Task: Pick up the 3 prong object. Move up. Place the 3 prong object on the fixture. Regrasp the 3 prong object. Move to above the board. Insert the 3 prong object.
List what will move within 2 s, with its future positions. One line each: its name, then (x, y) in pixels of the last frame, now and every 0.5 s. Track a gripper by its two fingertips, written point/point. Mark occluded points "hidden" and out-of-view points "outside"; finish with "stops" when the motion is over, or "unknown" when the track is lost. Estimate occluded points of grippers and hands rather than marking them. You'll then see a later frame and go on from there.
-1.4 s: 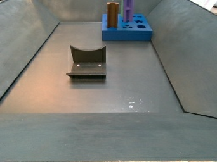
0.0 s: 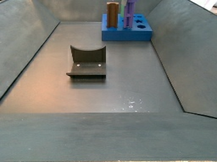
gripper: (125, 3)/outside (127, 3)/(130, 0) (126, 4)/(129, 1) (127, 7)/(131, 4) (129, 9)/(132, 6)

